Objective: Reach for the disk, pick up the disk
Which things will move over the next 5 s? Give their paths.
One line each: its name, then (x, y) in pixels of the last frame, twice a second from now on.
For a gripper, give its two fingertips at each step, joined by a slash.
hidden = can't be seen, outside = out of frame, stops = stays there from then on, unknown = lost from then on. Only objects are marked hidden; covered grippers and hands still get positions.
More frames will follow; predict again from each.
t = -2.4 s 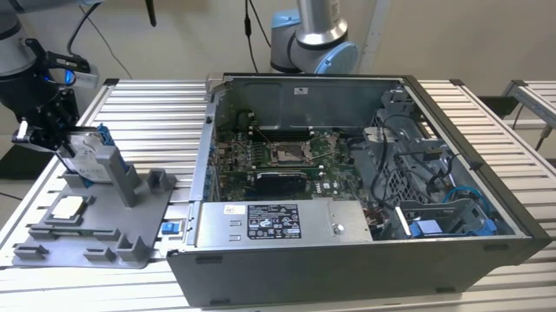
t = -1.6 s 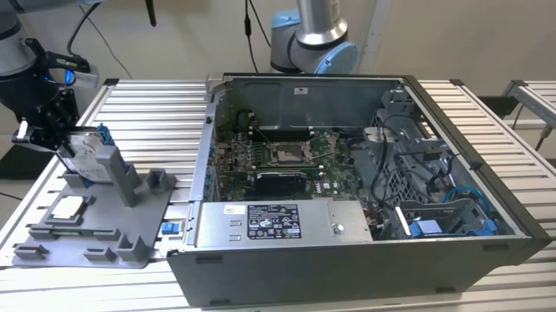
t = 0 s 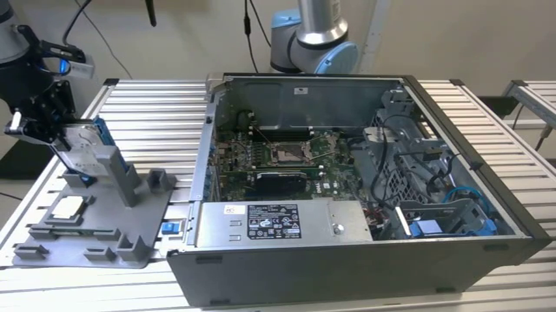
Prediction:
hard disk in blue caddy: (89, 150) (88, 147) (86, 144) (85, 141) (83, 139) (80, 134) (78, 130) (75, 126) (73, 121) (70, 117) (67, 112)
gripper: (70, 146)/(70, 146) (68, 143)/(68, 143) (66, 139)/(66, 139) (64, 136)/(64, 136) (62, 133)/(62, 133) (60, 129)/(60, 129) (57, 125)/(57, 125) (54, 120)/(54, 120) (51, 115)/(51, 115) (48, 111)/(48, 111) (45, 106)/(45, 106)

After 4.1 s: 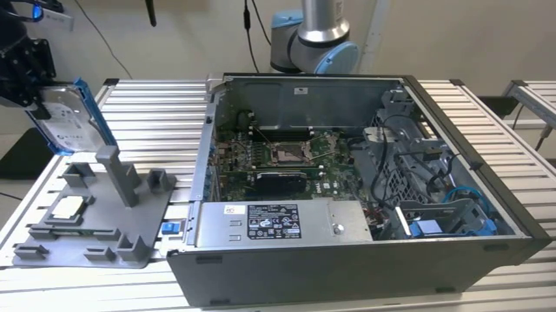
hard disk in blue caddy: (72, 120) (69, 116) (66, 111) (63, 107) (60, 101) (56, 95) (52, 90) (49, 84) (44, 77) (40, 70) (36, 64)
gripper: (50, 114)/(50, 114) (47, 110)/(47, 110) (45, 105)/(45, 105) (42, 102)/(42, 102) (39, 97)/(39, 97) (36, 92)/(36, 92) (32, 85)/(32, 85) (27, 78)/(27, 78) (22, 69)/(22, 69) (18, 63)/(18, 63) (14, 57)/(14, 57)

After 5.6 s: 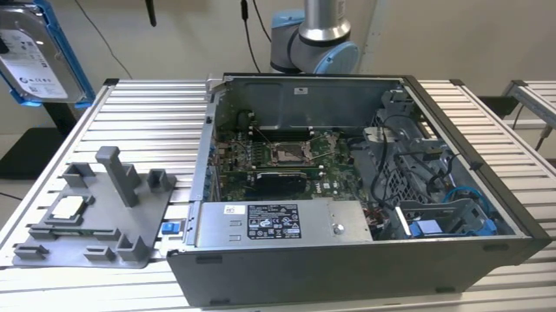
hard disk in blue caddy: (30, 55) (26, 48) (21, 41) (17, 34) (13, 28) (13, 28) (15, 28) (17, 28) (24, 28) (31, 28) (36, 28)
gripper: (8, 48)/(8, 48) (3, 40)/(3, 40) outside outside outside outside outside outside (1, 17)/(1, 17) (8, 17)/(8, 17) (14, 17)/(14, 17)

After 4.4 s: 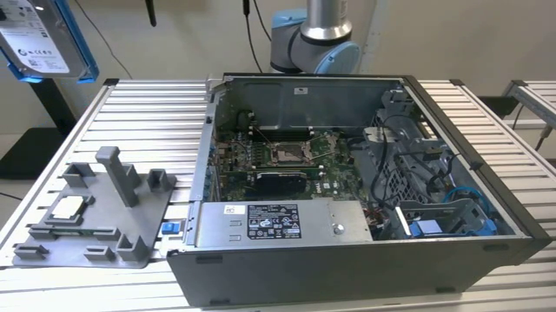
hard disk in blue caddy: (30, 28) (35, 28) (41, 28) (46, 28) (52, 29) (58, 29) (64, 29) (70, 29) (76, 29) (83, 29) (89, 29)
gripper: (6, 17)/(6, 17) (13, 17)/(13, 17) (19, 17)/(19, 17) (25, 17)/(25, 17) (31, 17)/(31, 17) (37, 17)/(37, 17) (45, 17)/(45, 17) (50, 17)/(50, 17) (55, 17)/(55, 17) (62, 18)/(62, 18) (69, 18)/(69, 18)

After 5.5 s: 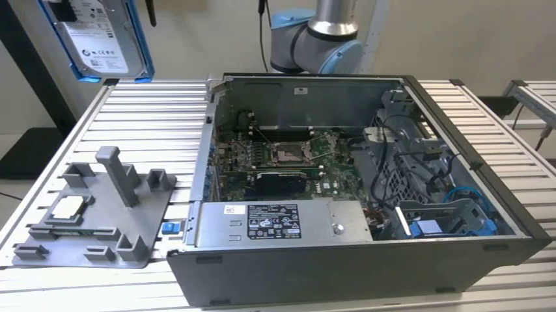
hard disk in blue caddy: (95, 29) (101, 29) (108, 29) (114, 29) (123, 29) (132, 29) (142, 29) (151, 29) (162, 29) (170, 29) (177, 29)
gripper: (75, 18)/(75, 18) (83, 18)/(83, 18) (90, 18)/(90, 18) (96, 18)/(96, 18) (104, 18)/(104, 18) (115, 18)/(115, 18) (126, 18)/(126, 18) (137, 18)/(137, 18) (148, 18)/(148, 18) (155, 19)/(155, 19) (162, 19)/(162, 19)

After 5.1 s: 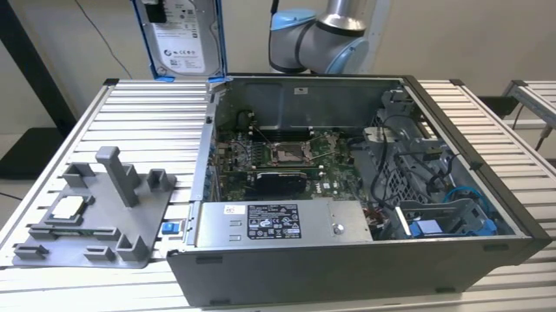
hard disk in blue caddy: (179, 29) (188, 29) (196, 29) (204, 29) (214, 29) (225, 29) (237, 29) (250, 29) (265, 29) (279, 29) (291, 29)
gripper: (163, 19)/(163, 19) (173, 19)/(173, 19) (180, 19)/(180, 19) (188, 19)/(188, 19) (198, 19)/(198, 19) (208, 19)/(208, 19) (221, 19)/(221, 19) (236, 20)/(236, 20) (251, 20)/(251, 20) (265, 20)/(265, 20) (279, 20)/(279, 20)

